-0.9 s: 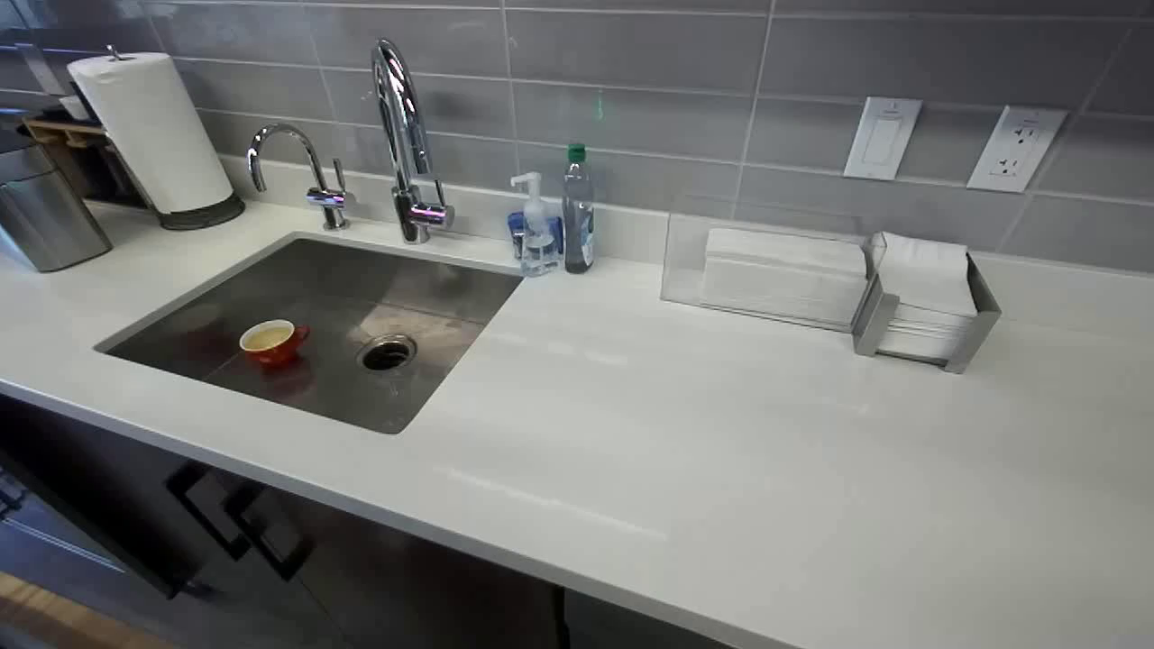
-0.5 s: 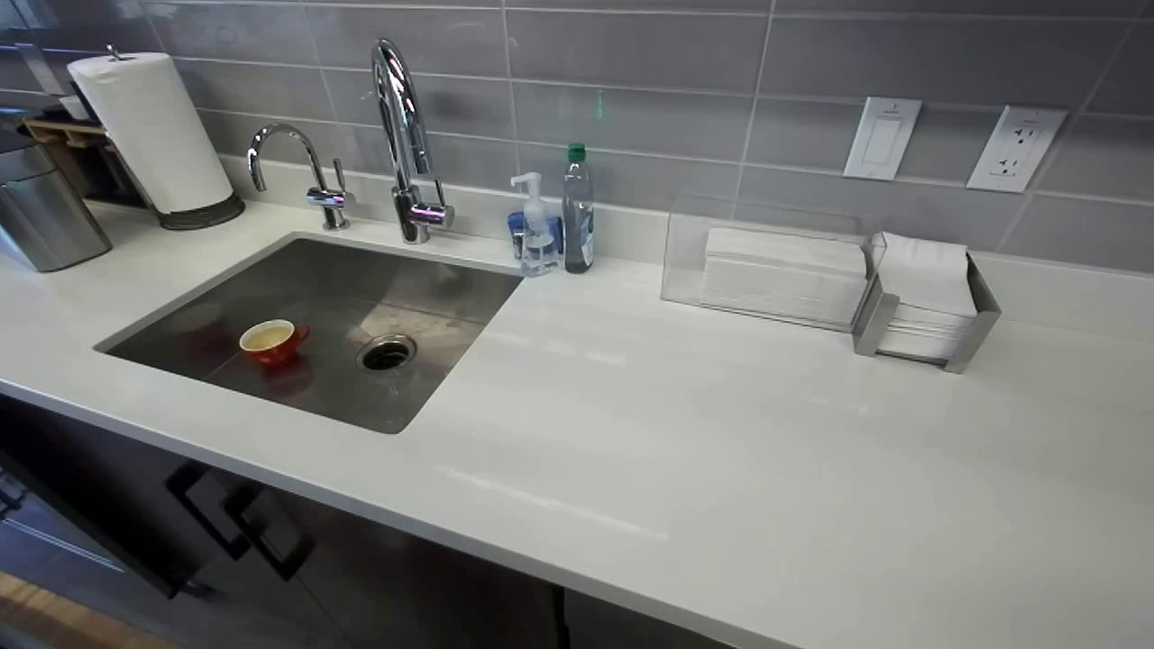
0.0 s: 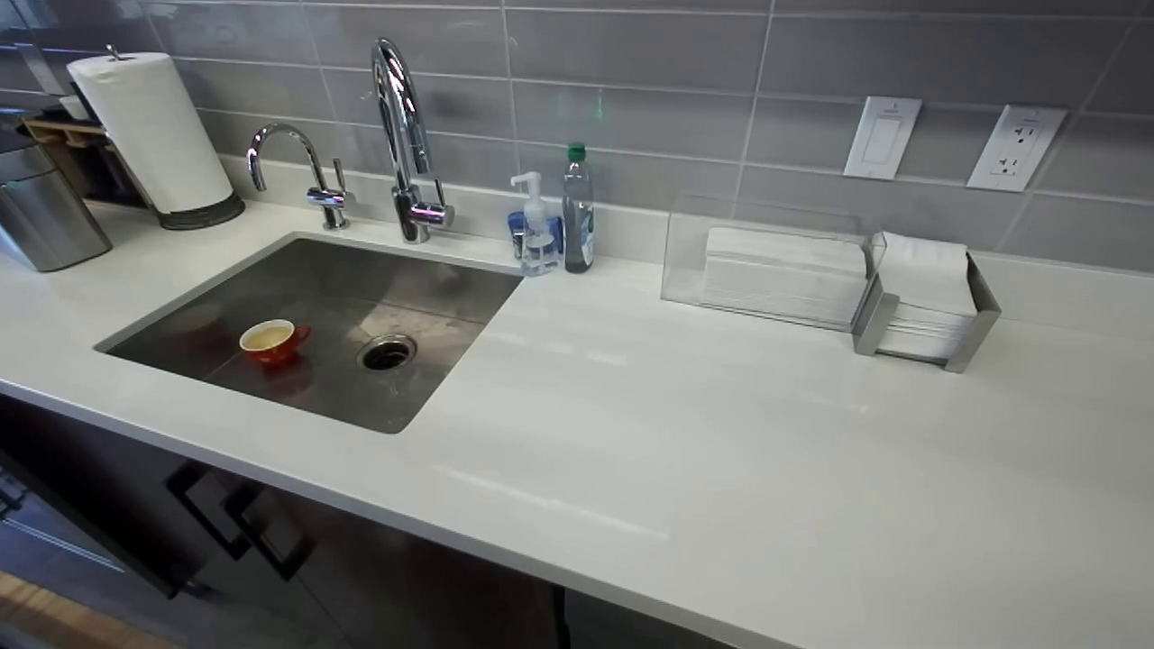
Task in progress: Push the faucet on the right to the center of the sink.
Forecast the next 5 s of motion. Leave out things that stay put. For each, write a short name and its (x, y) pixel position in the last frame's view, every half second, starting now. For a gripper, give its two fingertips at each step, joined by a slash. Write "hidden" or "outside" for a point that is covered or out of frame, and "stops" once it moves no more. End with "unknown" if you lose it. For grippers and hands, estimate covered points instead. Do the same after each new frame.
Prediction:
large chrome faucet: (404, 139) (404, 139) (404, 139) (404, 139) (404, 139) (404, 139) (404, 139) (404, 139) (398, 139) (378, 137) (354, 133)
gripper: outside (87, 119)/outside (247, 67)/(150, 70) (323, 51)/(242, 63) (334, 53)/(255, 63) (388, 74)/(320, 85) (417, 69)/(354, 81) (422, 86)/(379, 94) (402, 85)/(373, 86) (349, 90)/(322, 84) (311, 98)/(285, 89)

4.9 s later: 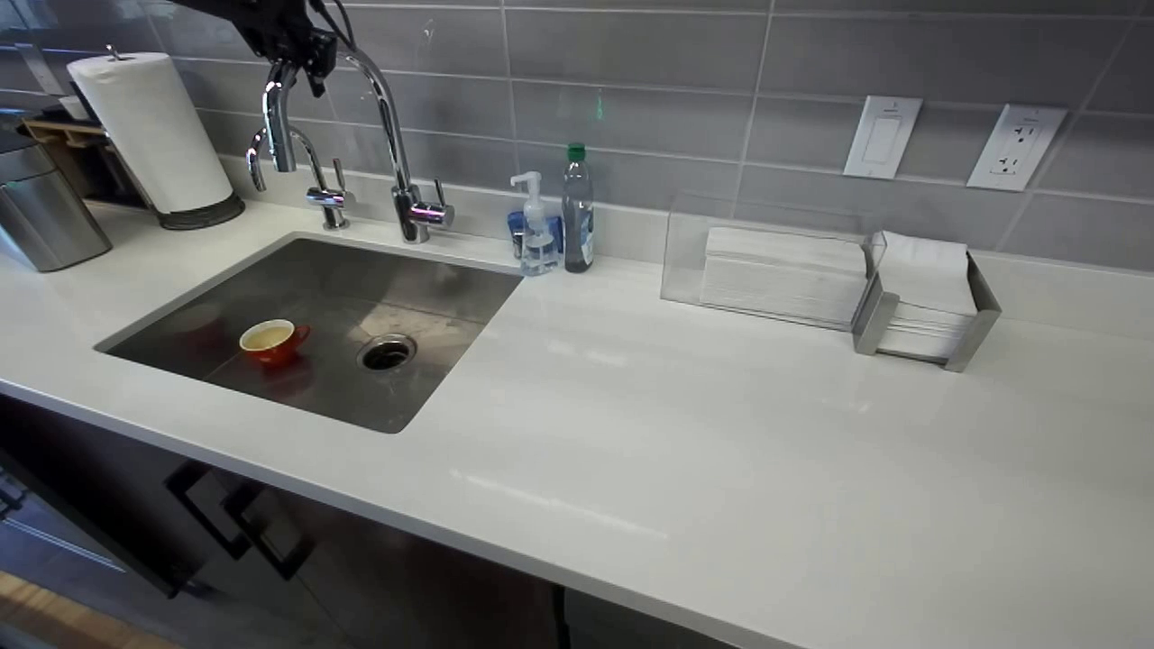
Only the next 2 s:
gripper: (319, 95)/(292, 87) (300, 97)/(269, 84) (282, 92)/(234, 70) (223, 70)/(149, 45) (253, 58)/(172, 33)

